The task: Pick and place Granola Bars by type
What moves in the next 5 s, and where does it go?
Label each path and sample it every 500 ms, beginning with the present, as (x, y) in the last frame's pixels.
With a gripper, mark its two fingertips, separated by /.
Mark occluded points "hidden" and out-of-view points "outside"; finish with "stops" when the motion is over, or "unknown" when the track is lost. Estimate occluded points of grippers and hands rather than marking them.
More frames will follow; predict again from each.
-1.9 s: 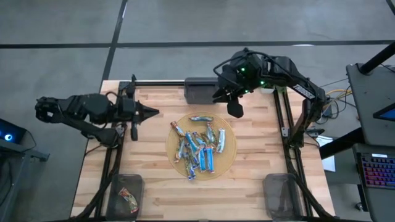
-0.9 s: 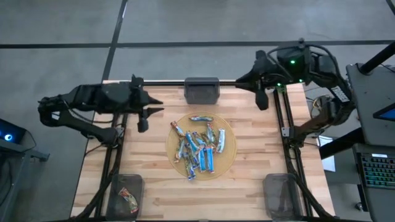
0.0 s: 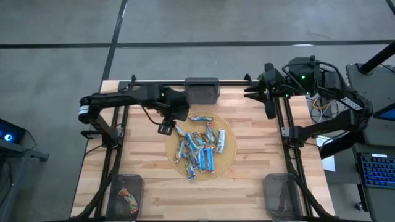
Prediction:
blue and brown granola bar: (201, 118) (201, 118) (201, 118) (201, 118) (201, 118) (201, 118) (201, 118) (200, 118) (195, 120) (183, 135) (157, 171)
robot's left gripper: (177, 115)/(175, 122) (182, 112)/(179, 119) (192, 109)/(190, 116) (196, 116)/(194, 122) (202, 115)/(200, 121) (201, 114)/(200, 120) (199, 118)/(199, 122) (198, 119)/(198, 120) (190, 117)/(190, 117) (180, 134)/(180, 135) (151, 177)/(151, 178)

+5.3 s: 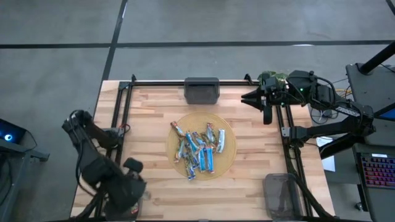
blue and brown granola bar: (139, 193) (131, 189) stops
robot's left gripper: (131, 193)/(131, 194) (125, 193)/(124, 194) (120, 192)/(119, 193) (121, 190)/(118, 194) (119, 185)/(117, 188) (155, 155)/(155, 155) (159, 118)/(159, 118) (154, 105)/(154, 105) (151, 103)/(151, 103) stops
robot's right gripper: (240, 100)/(241, 98) (240, 100)/(241, 98) (240, 100)/(241, 98) (240, 100)/(241, 98) (240, 100)/(240, 98) (240, 100)/(241, 98) (236, 101)/(237, 98) (226, 104)/(226, 94) (212, 108)/(215, 100) (204, 116)/(209, 111) (212, 122)/(218, 118)

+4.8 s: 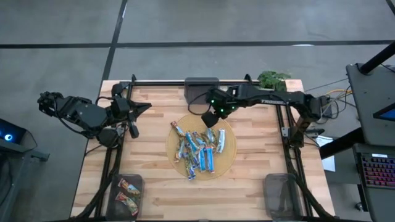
blue and pink granola bar: (210, 133) (210, 133) hidden hidden hidden hidden hidden hidden hidden (172, 131) (167, 136)
robot's left gripper: (151, 104)/(151, 104) (151, 104)/(151, 104) (151, 104)/(151, 104) (151, 104)/(151, 104) (151, 104)/(151, 104) (151, 104)/(151, 104) (151, 104)/(151, 104) (151, 104)/(151, 104) (148, 102)/(148, 102) (147, 104)/(147, 104) (149, 120)/(149, 123)
robot's right gripper: (209, 121)/(216, 117) (210, 130)/(217, 126) (210, 139)/(217, 134) (208, 138)/(215, 134) (209, 140)/(216, 136) (210, 140)/(215, 137) (211, 138)/(213, 137) (210, 131)/(212, 130) (194, 133)/(195, 132) (173, 140)/(174, 138) (170, 145)/(171, 143)

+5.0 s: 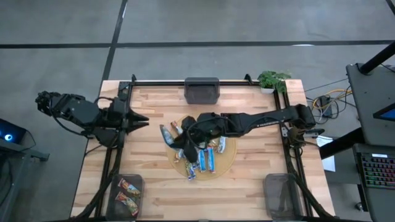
blue and pink granola bar: (167, 136) (166, 135) (164, 134) (162, 133) (162, 134) (159, 137) (143, 154) (130, 171) (127, 186) hidden hidden
robot's left gripper: (149, 120)/(149, 123) (152, 124)/(150, 135) (155, 122)/(152, 135) (163, 122)/(160, 135) (169, 128)/(168, 136) (165, 130)/(165, 132) (149, 135)/(149, 136) (135, 172)/(135, 173) (134, 184)/(133, 185) (126, 196)/(125, 197) (124, 199)/(123, 201)
robot's right gripper: (170, 145)/(171, 143) (167, 144)/(167, 141) (166, 144)/(166, 142) (166, 144)/(165, 142) (166, 144)/(165, 142) (166, 144)/(165, 141) (171, 144)/(169, 133) (173, 140)/(172, 129) (172, 134)/(172, 125) stops

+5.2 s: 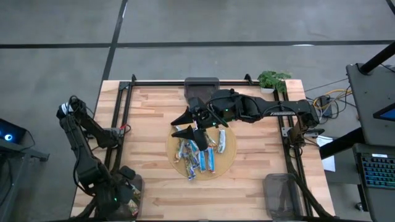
robot's left gripper: (124, 198)/(123, 200) (124, 195)/(120, 202) (122, 196)/(121, 198) (133, 181)/(133, 181) (145, 142)/(145, 142) (142, 121)/(142, 121) (138, 113)/(138, 113) (139, 115)/(139, 115) (150, 116)/(150, 116) (165, 106)/(165, 106) (174, 105)/(174, 109)
robot's right gripper: (172, 134)/(172, 125) (172, 134)/(172, 125) (172, 134)/(172, 125) (173, 135)/(172, 125) (175, 134)/(176, 124) (176, 127)/(177, 118) (176, 127)/(177, 117) (193, 111)/(195, 103) (210, 101)/(210, 101) (212, 103)/(212, 103) (213, 103)/(213, 103)

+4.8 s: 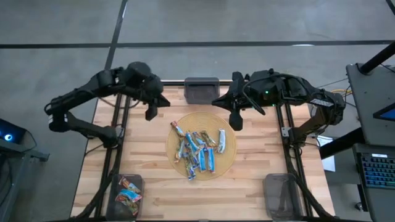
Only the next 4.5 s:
robot's left gripper: (170, 105)/(170, 106) (171, 107)/(170, 115) (176, 109)/(173, 118) (177, 113)/(176, 121) (175, 111)/(182, 115) (177, 120)/(186, 118) (171, 124)/(179, 121) (172, 125)/(179, 121) (174, 129)/(181, 125) (172, 130)/(179, 126)

